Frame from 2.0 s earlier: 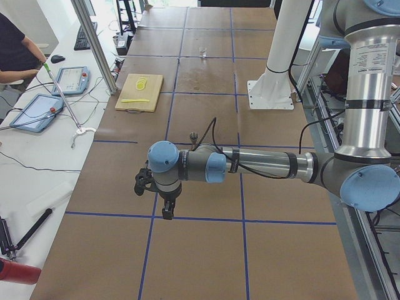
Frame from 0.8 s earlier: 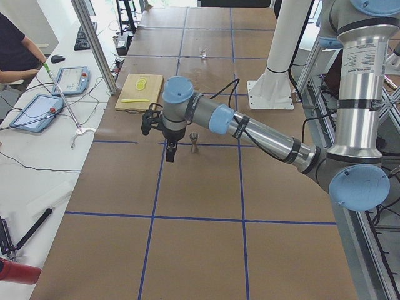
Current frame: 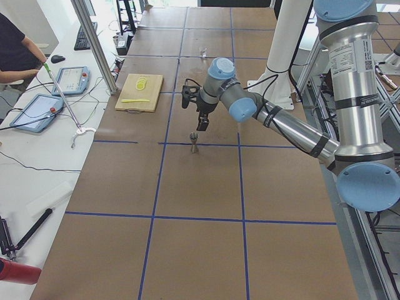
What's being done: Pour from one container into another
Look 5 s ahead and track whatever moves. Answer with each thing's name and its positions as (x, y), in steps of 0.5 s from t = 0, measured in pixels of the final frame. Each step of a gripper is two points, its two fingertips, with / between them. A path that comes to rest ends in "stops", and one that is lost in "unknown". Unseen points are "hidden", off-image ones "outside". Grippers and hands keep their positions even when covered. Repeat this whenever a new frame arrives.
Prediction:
robot's left gripper: (200, 131)/(200, 113) (209, 133)/(206, 118) (214, 135)/(210, 121) (216, 143)/(212, 128) (210, 145)/(207, 132) (204, 145)/(202, 133) (203, 143)/(202, 132) (202, 145)/(200, 134) (200, 145)/(199, 134) (198, 148)/(196, 137) (195, 149)/(193, 138)
robot's right gripper: (196, 1)/outside (194, 2)/outside (194, 4)/outside (194, 3)/(195, 0) (194, 4)/(195, 0) (198, 6)/(199, 2) (201, 9)/(202, 5) (202, 10)/(203, 7) (203, 13)/(204, 9) (206, 17)/(207, 13) (207, 18)/(208, 14)

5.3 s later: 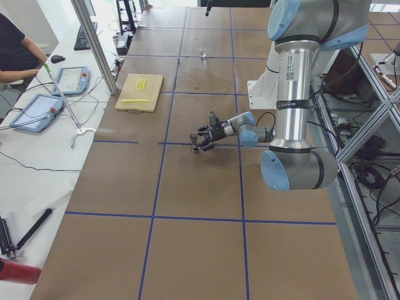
steel jigger: (194, 142) (194, 142) (194, 142) (194, 142) (193, 135) (191, 124) (190, 115) stops
robot's left gripper: (192, 149)/(190, 139) (190, 150)/(188, 140) (189, 150)/(188, 143) (189, 148)/(188, 144) (188, 142)/(187, 139) (186, 130)/(186, 127) (185, 120)/(186, 117) stops
robot's right gripper: (207, 18)/(208, 14) (208, 18)/(209, 14) (208, 19)/(209, 15) (208, 19)/(209, 15) (208, 20)/(209, 15) (210, 24)/(210, 19) (209, 32)/(209, 26) (210, 42)/(209, 35) (207, 48)/(206, 41) (205, 54)/(205, 46) (204, 55)/(204, 47)

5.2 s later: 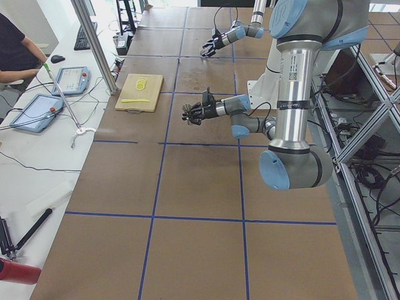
steel jigger: (188, 114) (188, 114) (188, 115) (188, 115) (188, 116) (188, 116) (188, 116) (188, 116) (188, 116) (188, 115) (189, 105)

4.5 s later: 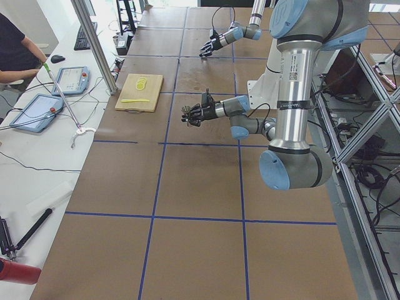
steel jigger: (188, 116) (189, 106) (190, 96) (191, 86) (195, 78) (199, 70) (202, 67) (201, 69) (200, 68) (199, 66) (198, 65)
small clear glass cup: (203, 53) (200, 50) (197, 47) (195, 44) (193, 43) stops
robot's left gripper: (182, 120)/(182, 117) (182, 119)/(183, 116) (183, 107)/(184, 104) (186, 91)/(187, 89) (191, 77)/(193, 75) (197, 69)/(199, 67) (198, 69)/(201, 67) (198, 72)/(200, 70) (197, 71)/(199, 70) (196, 69)/(198, 67) (195, 67)/(197, 66)
robot's right gripper: (200, 57)/(200, 53) (199, 54)/(199, 50) (197, 51)/(196, 47) (193, 50)/(192, 45) (189, 50)/(187, 45) (189, 51)/(187, 46) (190, 47)/(188, 41) stops

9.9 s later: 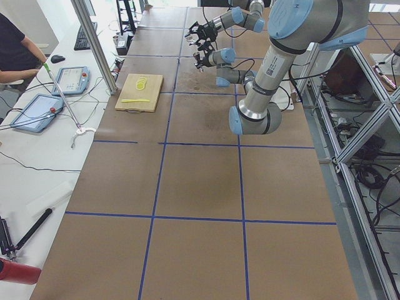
steel jigger: (198, 62) (198, 62) (198, 62) (197, 61) (195, 60) (194, 60) (192, 60) (186, 62) (176, 76) (170, 92) (166, 108)
small clear glass cup: (191, 39) (191, 39) (190, 38) (189, 36) (188, 34) (187, 31) (186, 30) (185, 29) (187, 32) (188, 33) (190, 34)
robot's left gripper: (196, 65)/(198, 64) (196, 65)/(198, 64) (196, 65)/(198, 63) (196, 64)/(198, 63) (194, 63)/(196, 62) (191, 63)/(194, 61) (190, 63)/(192, 61) (184, 65)/(186, 63) (174, 77)/(176, 75) (166, 93)/(167, 91) (160, 109)/(161, 106)
robot's right gripper: (189, 46)/(185, 39) (189, 46)/(185, 39) (189, 45)/(185, 38) (189, 45)/(185, 38) (188, 44)/(184, 36) (184, 38)/(181, 30) (182, 36)/(181, 28) (182, 35)/(181, 30) (182, 37)/(183, 33) (185, 38)/(186, 34) (186, 37)/(188, 33)

